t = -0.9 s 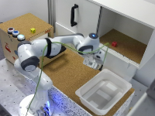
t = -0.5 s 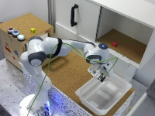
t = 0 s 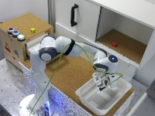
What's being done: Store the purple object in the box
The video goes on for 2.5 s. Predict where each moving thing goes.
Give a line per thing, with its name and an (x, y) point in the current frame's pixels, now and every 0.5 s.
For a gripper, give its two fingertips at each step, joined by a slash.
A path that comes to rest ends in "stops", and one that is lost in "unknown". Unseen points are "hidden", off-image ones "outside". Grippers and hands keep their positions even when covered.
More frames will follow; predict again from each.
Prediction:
purple cube: (106, 83) (106, 87) (104, 91) (104, 92) stops
gripper: (109, 83)/(108, 80) (109, 88)/(108, 84) (107, 93)/(107, 89) (108, 93)/(107, 85) (109, 84)/(107, 75) (107, 71)/(101, 64)

